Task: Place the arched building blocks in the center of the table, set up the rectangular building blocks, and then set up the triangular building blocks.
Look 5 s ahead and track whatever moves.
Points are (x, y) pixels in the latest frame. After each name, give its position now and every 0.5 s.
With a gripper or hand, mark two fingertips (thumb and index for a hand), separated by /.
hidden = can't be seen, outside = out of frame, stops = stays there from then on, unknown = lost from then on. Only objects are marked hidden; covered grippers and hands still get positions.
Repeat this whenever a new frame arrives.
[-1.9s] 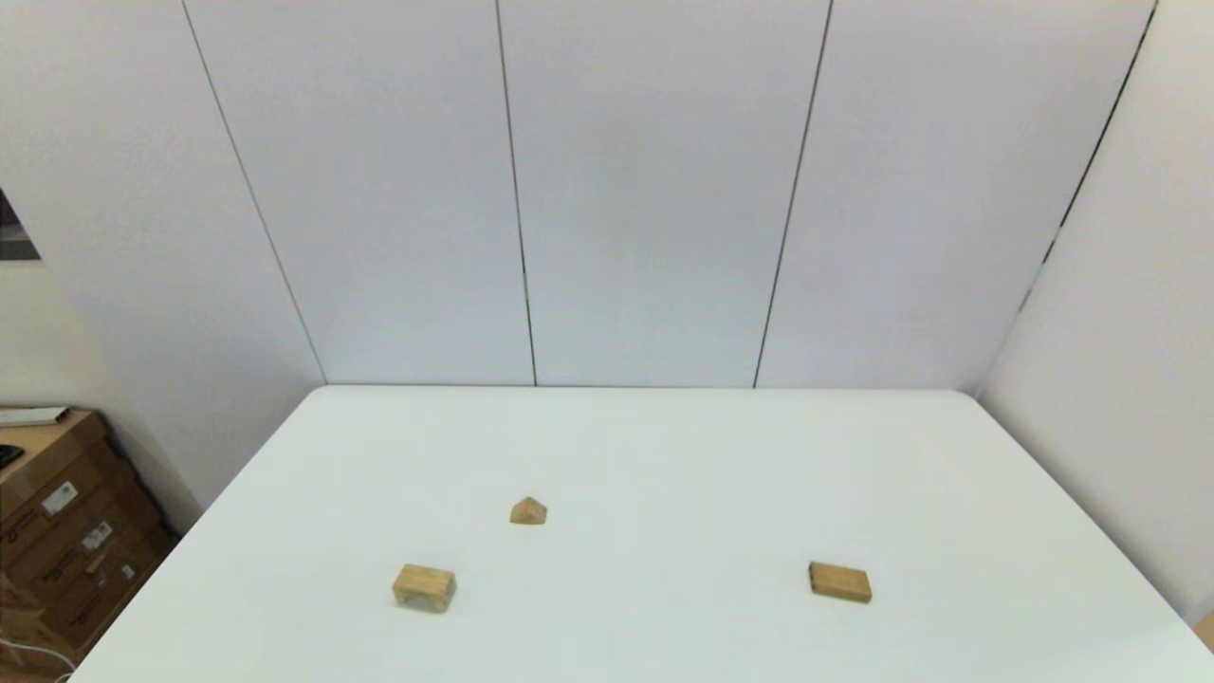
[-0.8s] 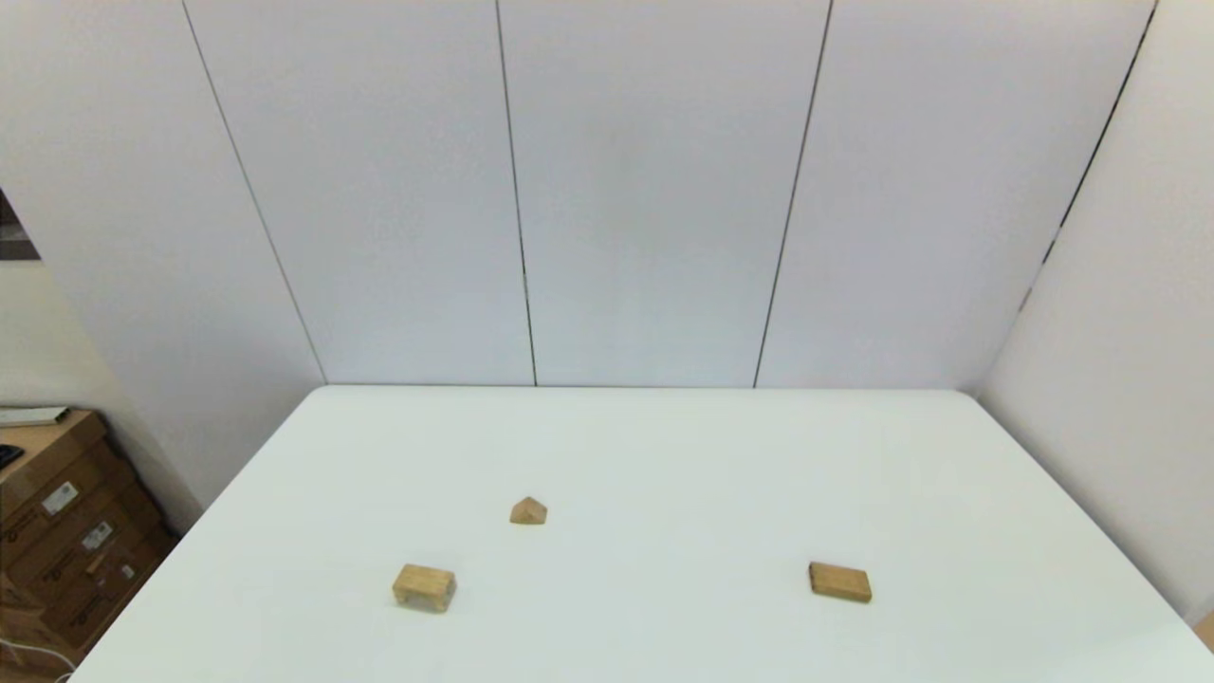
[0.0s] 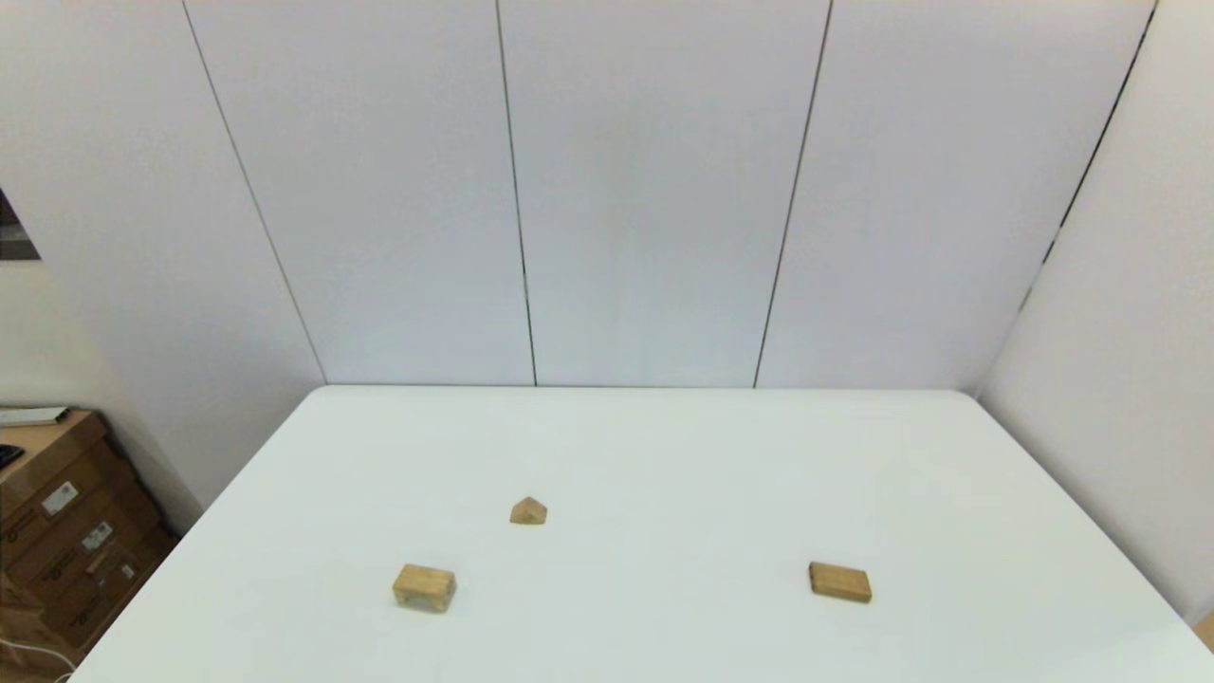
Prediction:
robot's left gripper: outside outside outside outside/(123, 636) (99, 567)/(233, 527) (140, 601)/(276, 531) (282, 591)/(382, 506) (373, 592)/(433, 508) (382, 588)/(429, 508) (393, 595)/(439, 515) (386, 621)/(434, 541)

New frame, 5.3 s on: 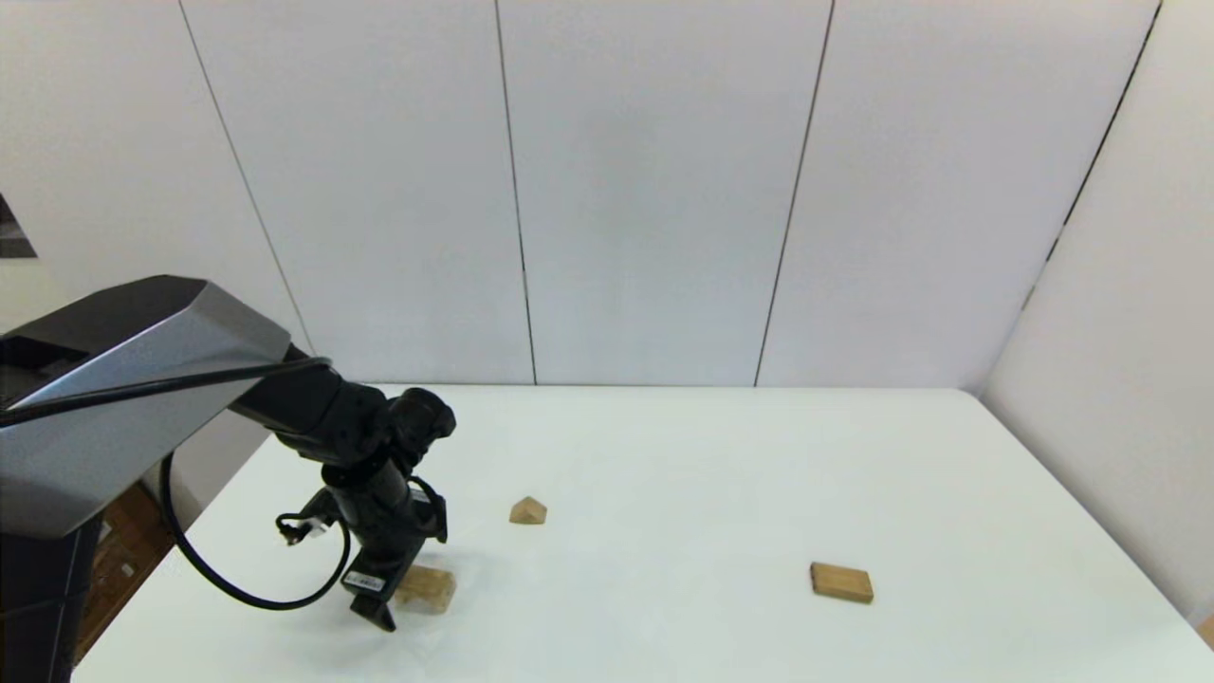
wooden arch block: (425, 588) (425, 588) (425, 588) (425, 588) (425, 588) (432, 577) (446, 553) (498, 569) (562, 559) (599, 577) (618, 587)
robot's left gripper: (392, 619)/(437, 540) (382, 639)/(429, 559) (389, 634)/(432, 554) (398, 622)/(436, 543) (405, 614)/(436, 552) (417, 591)/(426, 572) (434, 559)/(441, 540) (493, 575)/(500, 553) (557, 563)/(560, 542) (613, 570)/(614, 549) (612, 589)/(614, 568)

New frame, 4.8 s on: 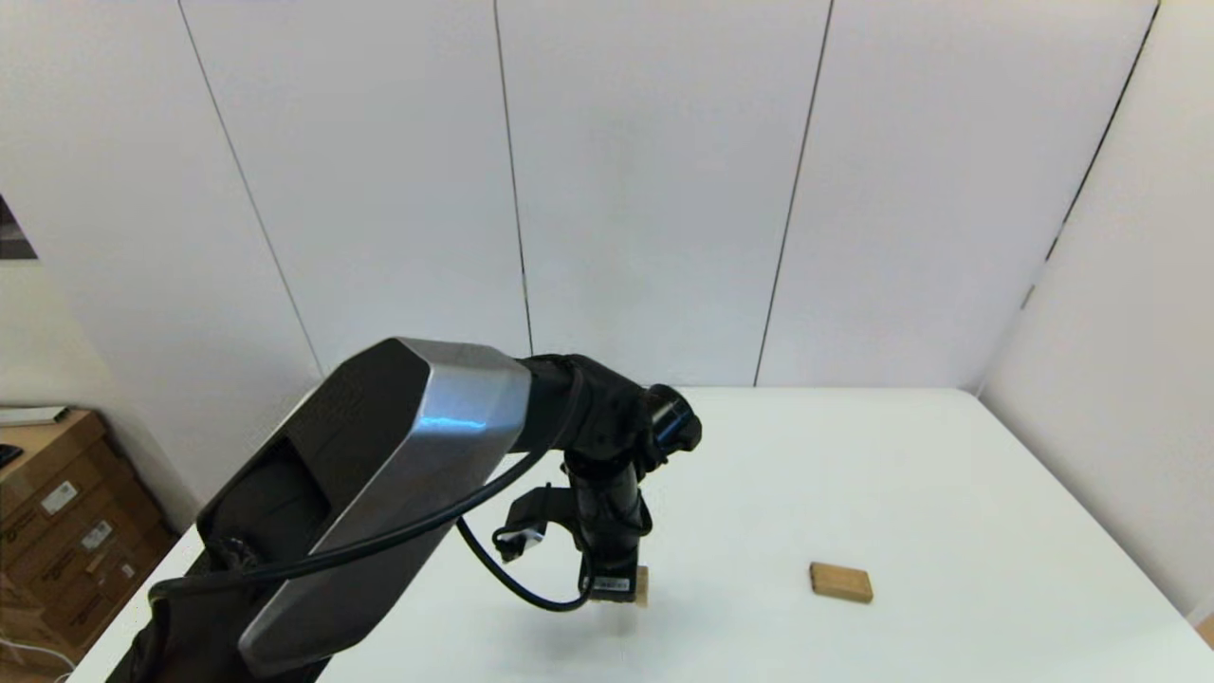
robot's left gripper: (614, 586)/(616, 565) (612, 593)/(614, 572) (611, 595)/(613, 574) (611, 596)/(613, 575) (613, 598)/(615, 576) (613, 604)/(615, 583) (611, 609)/(612, 587) (611, 610)/(612, 589) (610, 611)/(611, 590) (610, 613)/(612, 587) (609, 632)/(613, 567)

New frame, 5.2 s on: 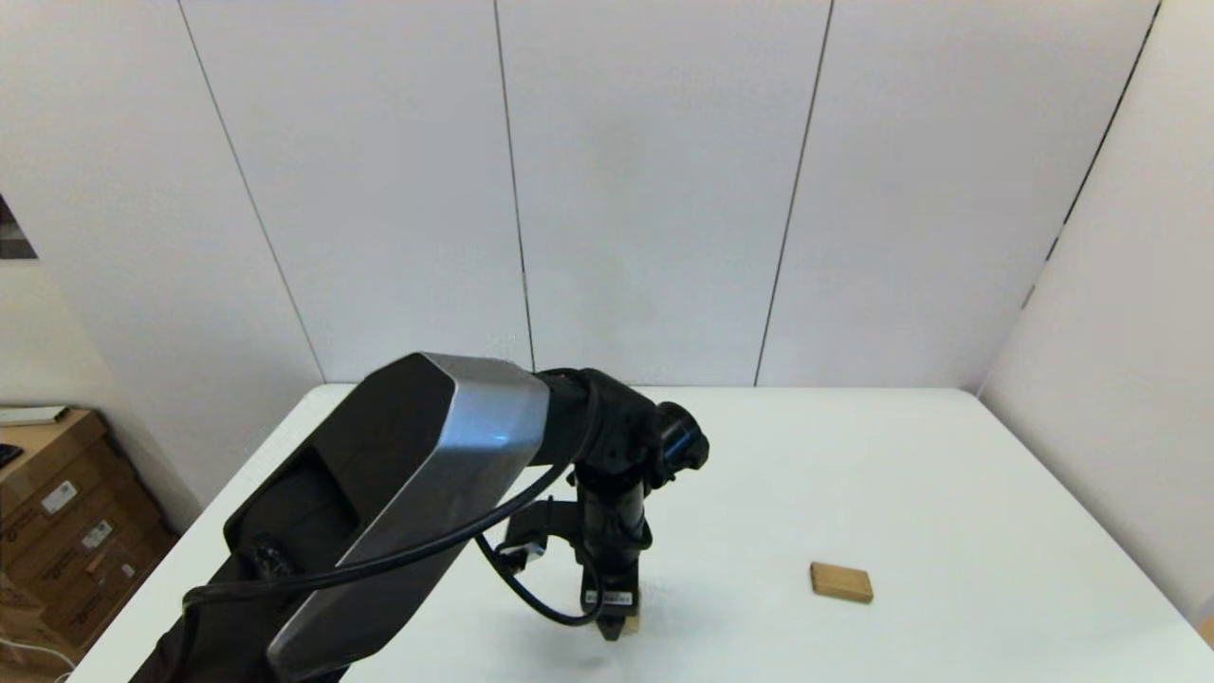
human hand: outside outside outside outside outside outside outside outside outside (1210, 406)/(1208, 391) (1210, 482)/(1198, 439)
robot's left gripper: (608, 623)/(612, 550) (559, 545)/(564, 460) (371, 451)/(416, 351) outside/(42, 443) outside outside outside outside outside stops

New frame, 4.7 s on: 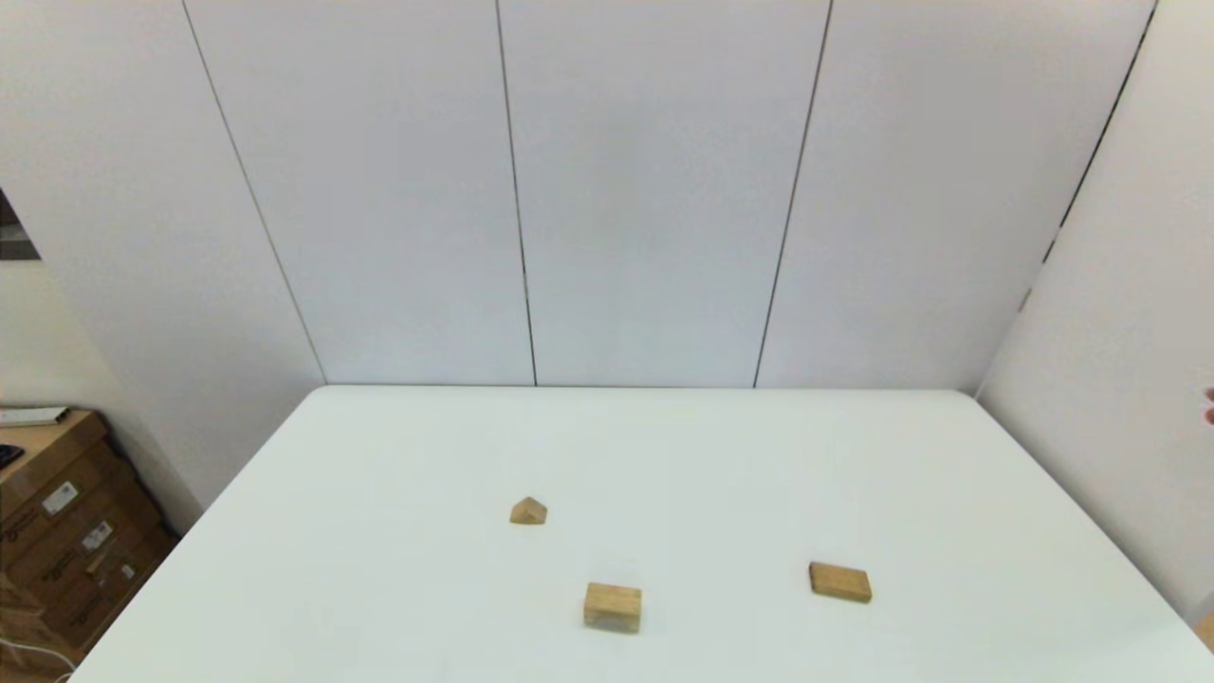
human hand: (1208, 417)/(1206, 393) (1210, 508)/(1195, 457) outside outside outside outside outside outside outside outside outside
robot's right gripper: outside outside outside (1158, 658)/outside (1064, 569)/(1179, 589) (984, 542)/(1102, 594) (940, 523)/(1051, 577) (909, 527)/(1017, 604) (891, 550)/(1005, 630) (881, 542)/(996, 605) (938, 601)/(1030, 576)

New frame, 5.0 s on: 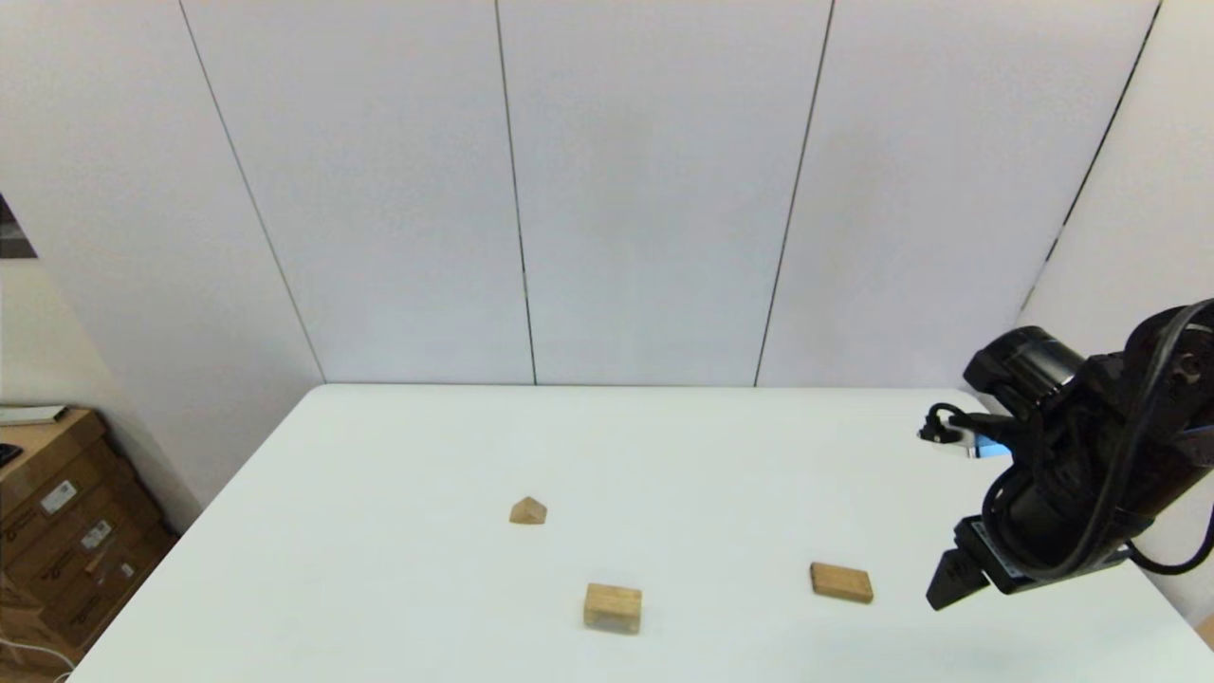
robot's right gripper: (938, 601)/(1030, 576) (989, 647)/(979, 537) (940, 655)/(903, 542) (891, 639)/(860, 541) (858, 623)/(839, 539) (846, 615)/(831, 537) (834, 601)/(823, 526) (839, 602)/(828, 527) (850, 609)/(835, 533) (848, 605)/(833, 529) (856, 617)/(839, 540)

